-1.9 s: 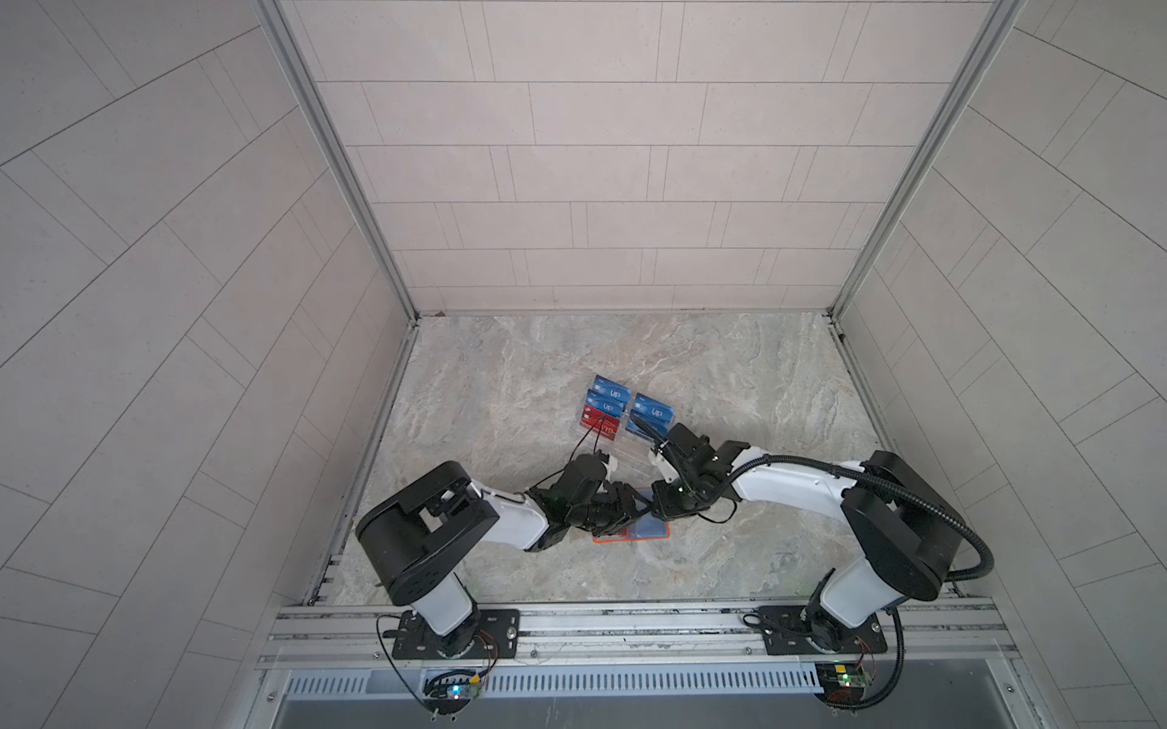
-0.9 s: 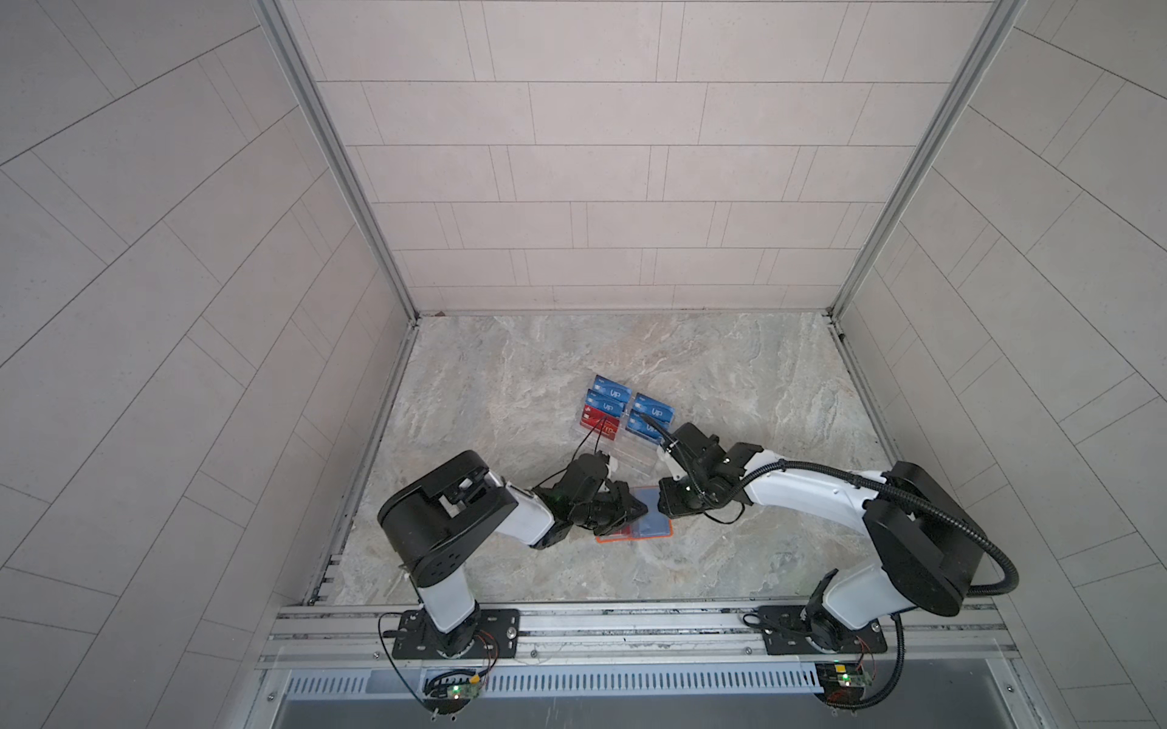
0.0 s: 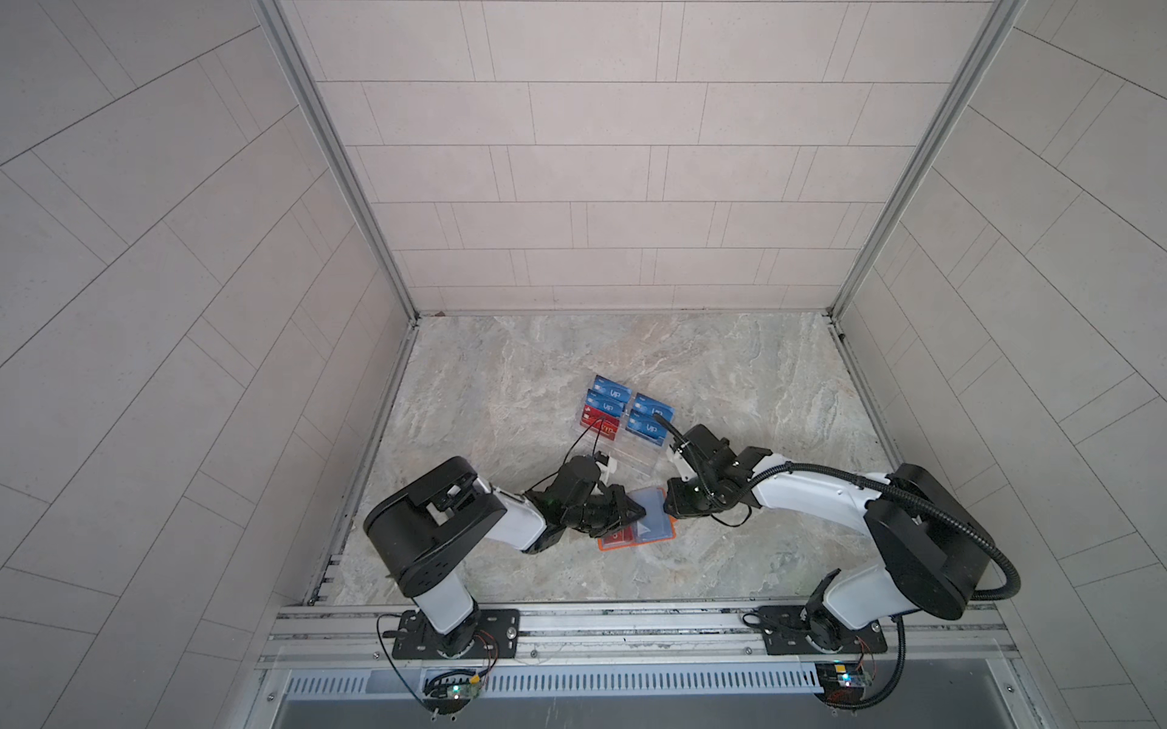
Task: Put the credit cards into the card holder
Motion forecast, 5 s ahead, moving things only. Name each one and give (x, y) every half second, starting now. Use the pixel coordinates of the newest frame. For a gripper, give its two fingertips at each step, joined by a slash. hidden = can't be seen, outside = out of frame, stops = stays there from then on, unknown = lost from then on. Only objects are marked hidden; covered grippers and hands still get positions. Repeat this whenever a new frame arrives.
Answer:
left gripper: (645, 510)/(642, 516) (647, 510)/(644, 516) (650, 505)/(634, 519) (640, 502)/(625, 518) (628, 506)/(616, 520) (617, 513)/(609, 523) (610, 516)/(605, 523) (605, 507)/(599, 516) (598, 496)/(591, 508) stops
right gripper: (664, 507)/(671, 516) (658, 508)/(666, 519) (651, 510)/(660, 519) (639, 510)/(650, 518) (630, 511)/(640, 518) (625, 512)/(634, 519) (622, 508)/(631, 515) (612, 465)/(621, 474) (596, 403)/(605, 414) stops

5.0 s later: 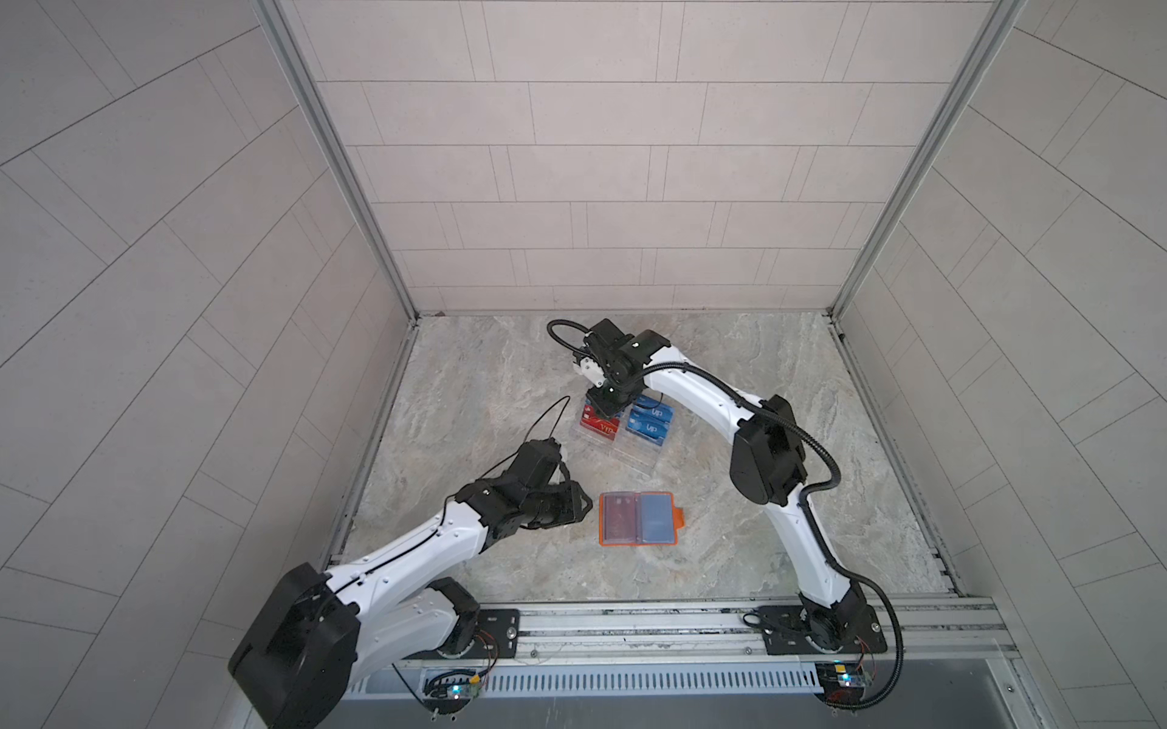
right gripper: (589, 401)/(600, 414) (586, 408)/(597, 420) (582, 414)/(595, 427) (580, 416)/(594, 429) (579, 417)/(593, 430) (578, 418)/(593, 431) (578, 419)/(594, 432) (578, 420)/(594, 433) (580, 418)/(595, 430) (588, 411)/(599, 422) (610, 417)/(617, 426)

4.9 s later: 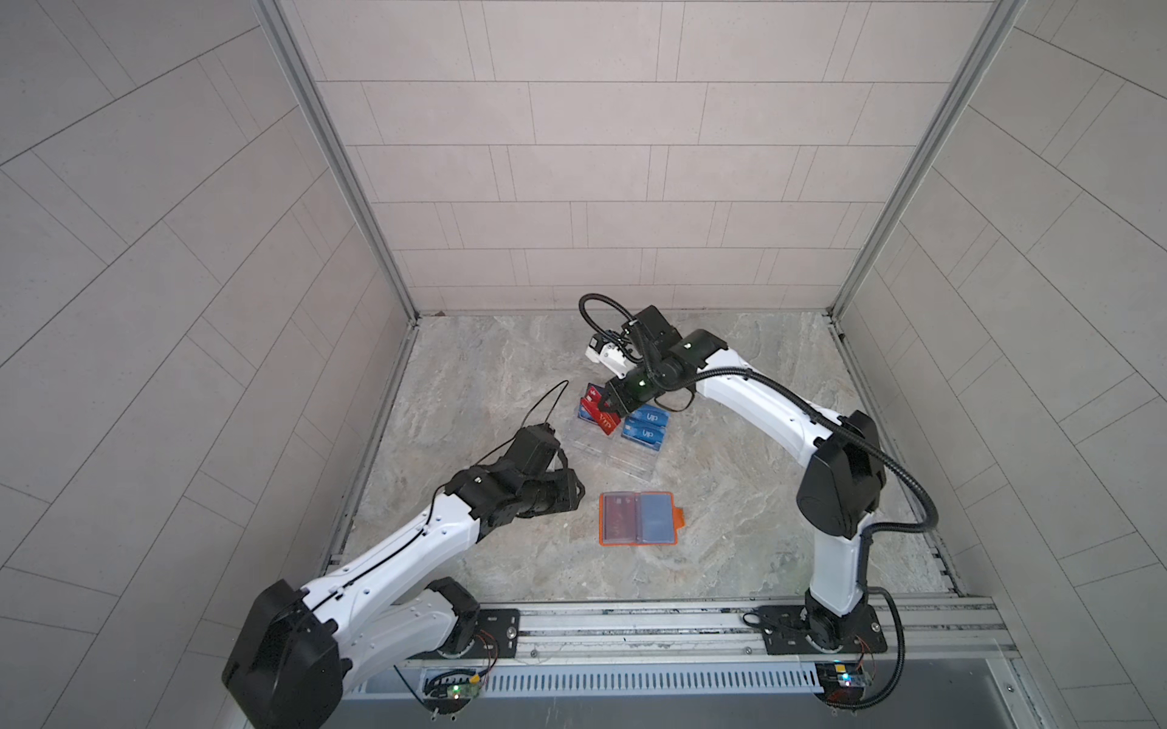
red credit card: (600, 408) (634, 490) (648, 515) (649, 518) (646, 518) (647, 523) (651, 527) (644, 521) (638, 512) stops
left gripper: (585, 488)/(578, 503) (607, 499)/(602, 514) (624, 496)/(617, 509) stops
right gripper: (604, 401)/(611, 410) (636, 481)/(644, 490) (650, 504)/(657, 512) (651, 508)/(658, 516) (650, 508)/(657, 516) (651, 513)/(658, 520) (653, 516)/(660, 523) (647, 510)/(655, 518) (640, 505)/(647, 512) stops

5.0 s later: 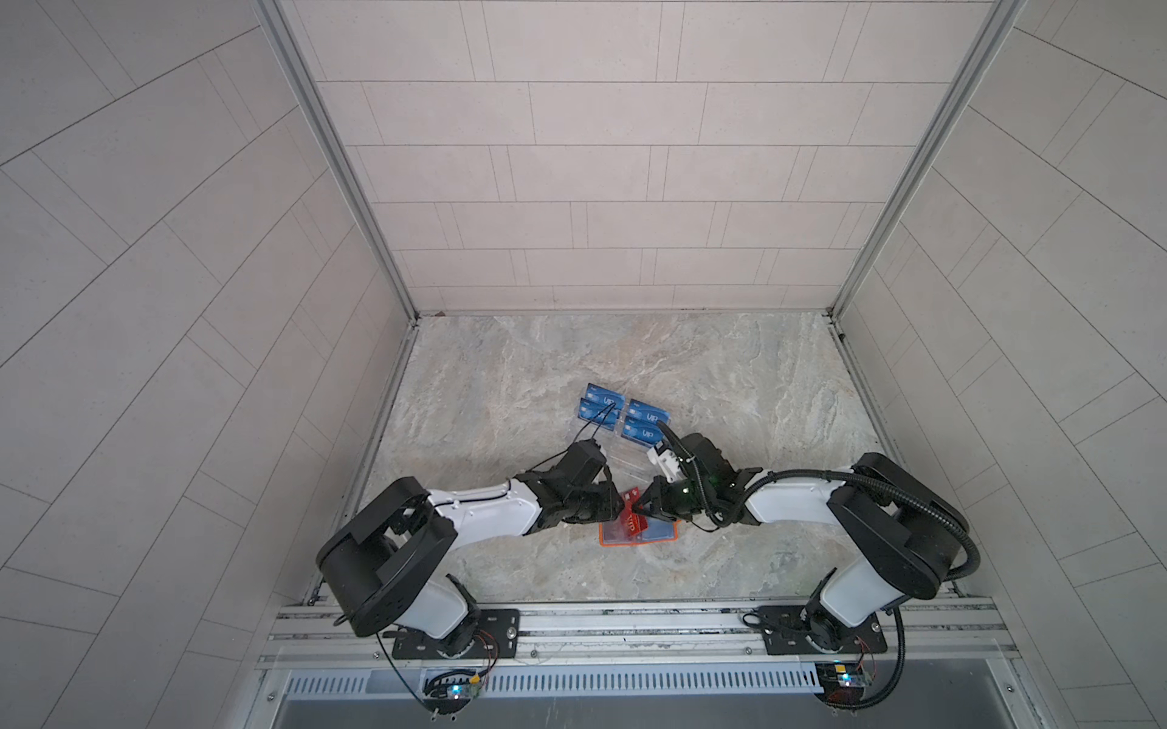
left gripper: (624, 503)/(616, 516) (624, 503)/(616, 516) (621, 506)/(614, 519) (619, 510)/(611, 522) (614, 513)/(607, 526) (619, 509)/(610, 522) (633, 502)/(623, 516) (638, 504)/(629, 518) (647, 505)/(639, 519) (655, 507)/(646, 519) (653, 515)/(644, 524)
right gripper: (634, 507)/(642, 514) (642, 512)/(649, 519) (634, 518)/(642, 526) (625, 524)/(634, 533) (621, 521)/(631, 530) (634, 515)/(645, 524) (652, 515)/(663, 524) (657, 516)/(668, 526) stops

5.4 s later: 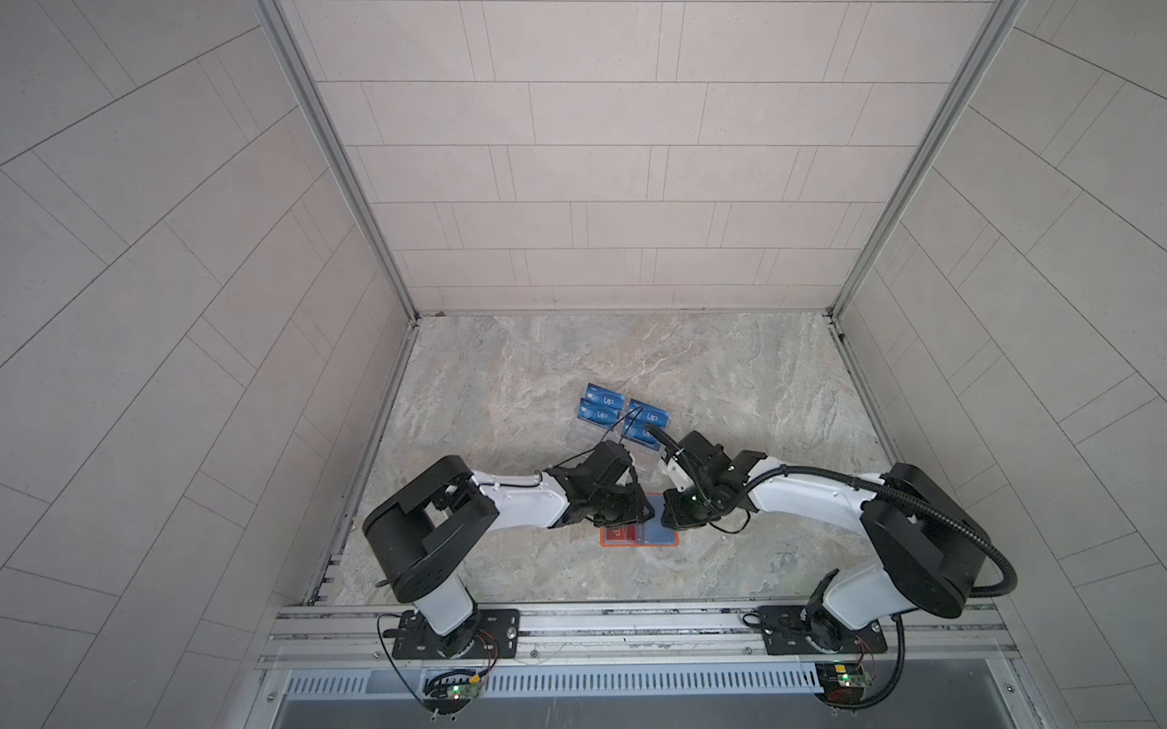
left gripper: (655, 512)/(645, 521) (656, 510)/(645, 520) (660, 509)/(647, 518) (653, 512)/(647, 519) (652, 513)/(646, 521) (650, 515)/(645, 522) (651, 516)/(644, 523) (650, 511)/(637, 522) (635, 510)/(621, 523) (612, 508)/(603, 524) (610, 513)/(602, 527)
right gripper: (662, 519)/(671, 529) (662, 519)/(671, 529) (662, 518)/(671, 527) (665, 509)/(674, 518) (666, 510)/(675, 519) (664, 512)/(673, 521) (662, 516)/(671, 525) (655, 519)/(664, 527) (638, 523)/(649, 531) (628, 524)/(639, 531) (624, 518)/(635, 527)

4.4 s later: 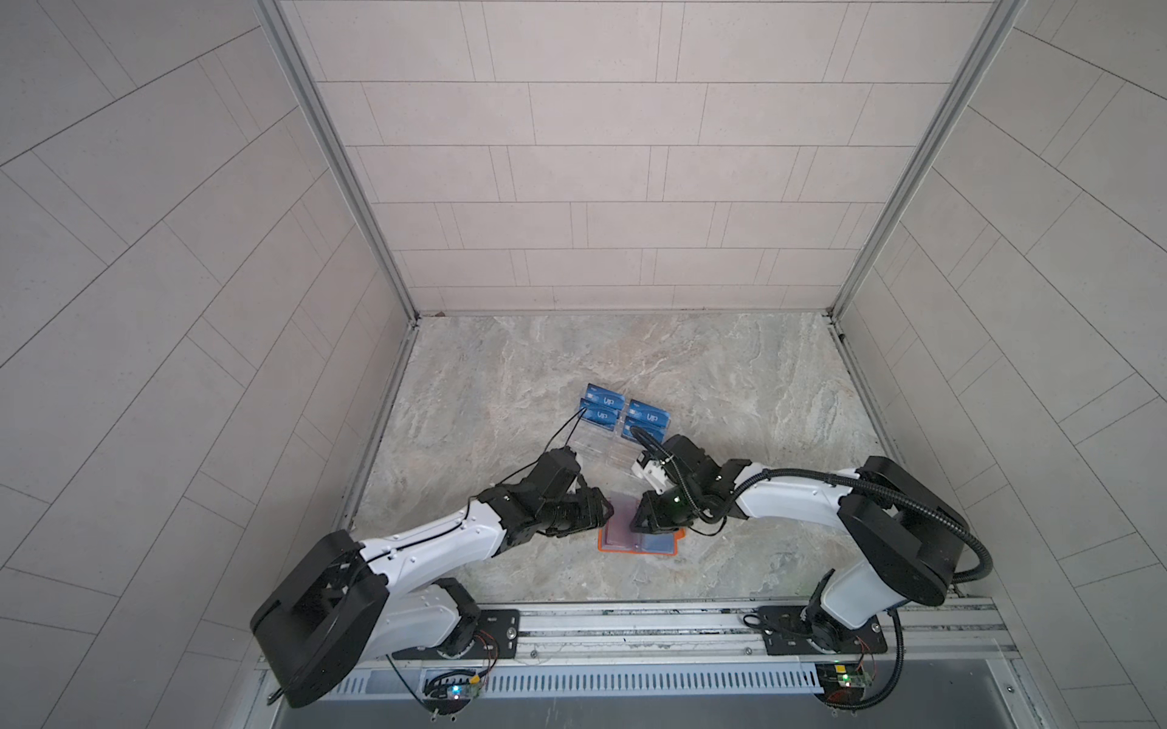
right gripper: (629, 525)/(640, 532) (625, 519)/(635, 528) (625, 479)/(636, 489) (631, 422)/(642, 433) (632, 419)/(645, 432) (631, 421)/(644, 434) (629, 416)/(643, 429) (627, 411)/(642, 424) (626, 415)/(641, 428) stops

